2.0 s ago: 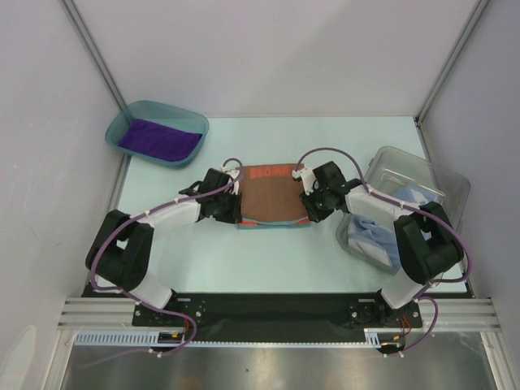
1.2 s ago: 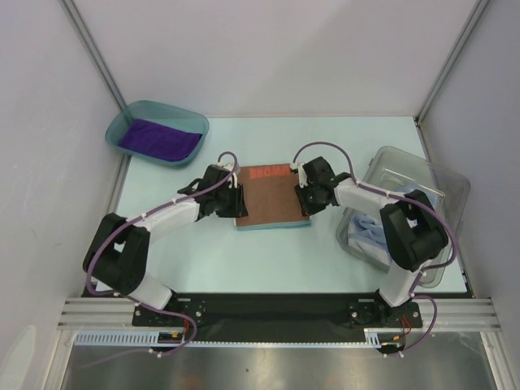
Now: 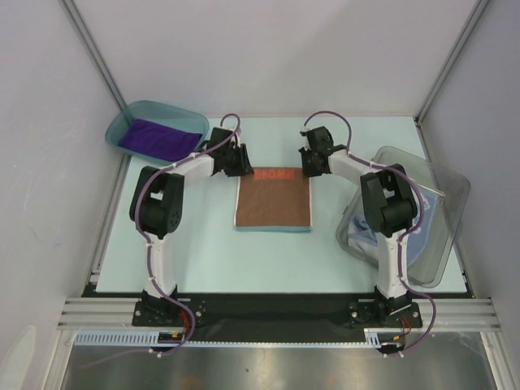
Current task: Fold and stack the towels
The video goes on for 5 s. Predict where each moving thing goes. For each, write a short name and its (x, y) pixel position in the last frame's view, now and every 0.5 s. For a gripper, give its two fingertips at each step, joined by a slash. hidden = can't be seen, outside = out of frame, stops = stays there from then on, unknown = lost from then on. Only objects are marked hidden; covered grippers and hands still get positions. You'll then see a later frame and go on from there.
brown towel with orange print: (273, 200) (274, 198) (274, 197) (274, 197) (274, 197) (274, 197) (274, 196) (273, 189) (271, 197) (271, 201) (271, 205)
robot's left gripper: (245, 174)/(253, 172) (243, 171)/(251, 170) (232, 150)/(243, 151) (234, 160)/(243, 163) (241, 163)/(250, 168) (242, 164)/(248, 168) (245, 167)/(245, 167) (243, 154)/(243, 154) (239, 174)/(239, 174) (238, 191)/(238, 191) (236, 208)/(236, 208)
robot's right gripper: (305, 175)/(306, 175) (307, 173)/(309, 172) (307, 167)/(312, 165) (306, 168)/(311, 166) (308, 169)/(312, 168) (308, 169)/(311, 168) (309, 168)/(309, 168) (313, 158)/(313, 158) (309, 182)/(309, 182) (308, 199)/(308, 199) (308, 211)/(308, 211)

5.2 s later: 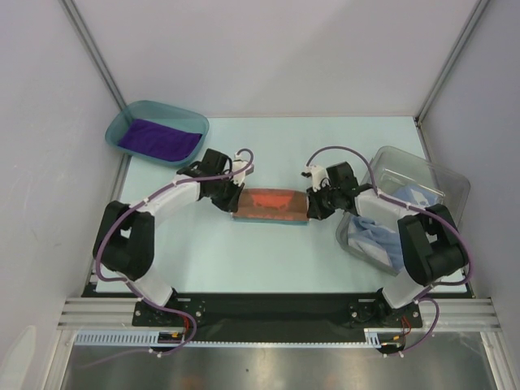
brown towel with orange print: (271, 206) (271, 207) (271, 207) (271, 207) (271, 207) (271, 207) (271, 207) (271, 207) (256, 194) (227, 170) (201, 151)
robot's left gripper: (236, 210)/(237, 210) (234, 202)/(239, 205) (236, 201)/(243, 202) (230, 194)/(240, 195) (230, 216)/(236, 216) (227, 205)/(237, 204) (231, 209)/(241, 208) (241, 207)/(241, 207) (231, 197)/(231, 197) (210, 156)/(210, 156) (171, 127)/(171, 127)
robot's right gripper: (308, 215)/(308, 215) (303, 205)/(306, 204) (302, 199)/(305, 199) (299, 196)/(303, 195) (303, 222)/(306, 221) (302, 216)/(306, 215) (299, 204)/(306, 202) (292, 203)/(315, 196) (295, 198)/(318, 192) (301, 191)/(325, 186) (305, 181)/(329, 176)

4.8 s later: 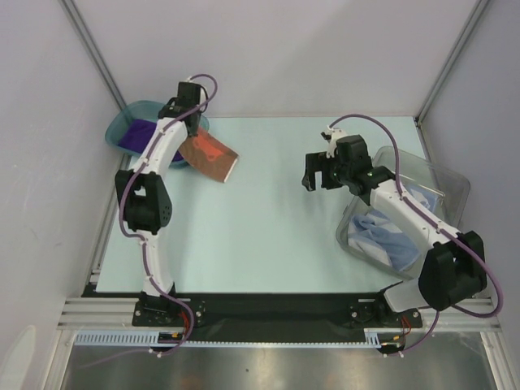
brown towel with orange print: (208, 154) (190, 144) (175, 139) (165, 140) (162, 140) stops
blue towel with bear print: (393, 228) (393, 228) (393, 228) (393, 228) (393, 228) (393, 228) (393, 228) (393, 228) (393, 228) (393, 228) (348, 210)
robot's left gripper: (183, 132)/(183, 132) (156, 124)/(156, 124) (136, 124)/(136, 124) (125, 129)/(145, 131) (164, 124)/(182, 123) (179, 151)/(182, 150) (181, 148)/(186, 146) (221, 146)/(247, 150) (219, 178)/(242, 181) (220, 178)/(242, 181) (218, 174)/(239, 177)
robot's right gripper: (304, 182)/(328, 177) (307, 180)/(331, 176) (309, 178)/(334, 174) (309, 178)/(334, 175) (308, 175)/(334, 172) (318, 175)/(345, 172) (322, 173)/(350, 172) (375, 179)/(400, 195) (386, 216)/(403, 234) (393, 222)/(393, 222) (402, 171)/(402, 171)

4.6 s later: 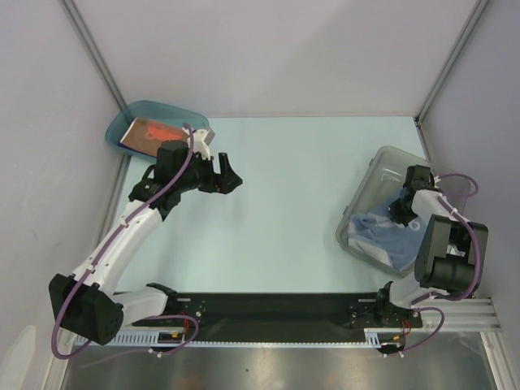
blue towel with bear print: (392, 228) (332, 204) (272, 179) (277, 222) (277, 223) (277, 223) (287, 222) (299, 223) (304, 223) stops
robot's left gripper: (220, 177)/(241, 180) (217, 170)/(239, 172) (201, 172)/(223, 170) (200, 199)/(220, 194) (214, 228)/(229, 222) (208, 219)/(224, 213) (209, 217)/(225, 210) (251, 202)/(264, 202) (286, 209)/(297, 210) (287, 214)/(301, 216) (289, 213)/(290, 213)
robot's right gripper: (394, 219)/(394, 219) (390, 138)/(390, 138) (303, 169)/(303, 169) (282, 216)/(293, 213) (253, 197)/(259, 193) (242, 218)/(246, 213) (257, 211)/(257, 211) (282, 196)/(282, 196) (295, 191)/(295, 191) (298, 193)/(298, 193) (303, 193)/(303, 193)

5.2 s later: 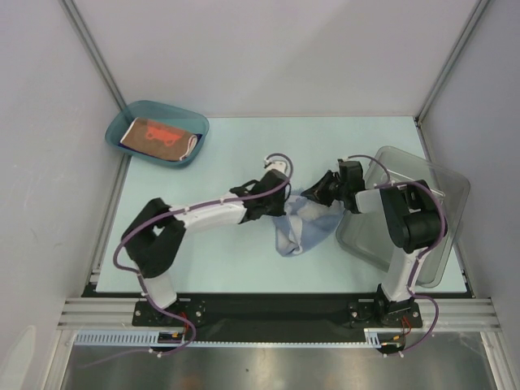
blue towel with bear print: (305, 221) (298, 223) (297, 224) (297, 224) (296, 212) (294, 194) (287, 188) (271, 206) (267, 212) stops
robot's left gripper: (280, 208)/(282, 208) (244, 222)/(254, 221) (243, 225)/(257, 221) (244, 225)/(254, 222) (248, 206)/(248, 206) (227, 135)/(227, 135) (229, 137)/(229, 137) (243, 143)/(243, 143) (253, 152)/(253, 152) stops
robot's right gripper: (303, 194)/(303, 194) (304, 198)/(304, 198) (299, 201)/(299, 201) (299, 201)/(299, 201) (298, 173)/(298, 173) (337, 125)/(337, 125) (337, 139)/(337, 139) (303, 153)/(303, 153) (297, 147)/(304, 149) (298, 149)/(305, 151) (296, 154)/(296, 154)

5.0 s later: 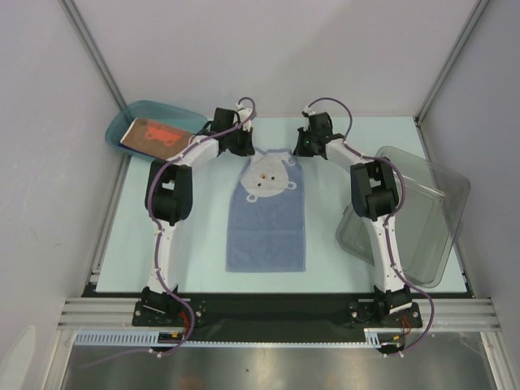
blue towel with bear print: (267, 212) (267, 209) (267, 215) (267, 234) (267, 235) stops
robot's left gripper: (254, 153)/(254, 153) (249, 146)/(249, 146) (244, 167)/(244, 167) (239, 211)/(239, 211) (234, 231)/(234, 231) (233, 238)/(233, 238) (232, 245)/(234, 245) (226, 241)/(239, 244) (227, 250)/(239, 249) (230, 258)/(238, 257) (228, 263)/(234, 262)
robot's right gripper: (296, 154)/(296, 154) (304, 146)/(304, 146) (305, 167)/(305, 167) (306, 209)/(306, 209) (306, 227)/(306, 227) (304, 233)/(304, 233) (304, 245)/(304, 245) (305, 253)/(305, 253) (303, 258)/(310, 257) (305, 264)/(312, 265) (305, 267)/(308, 268)

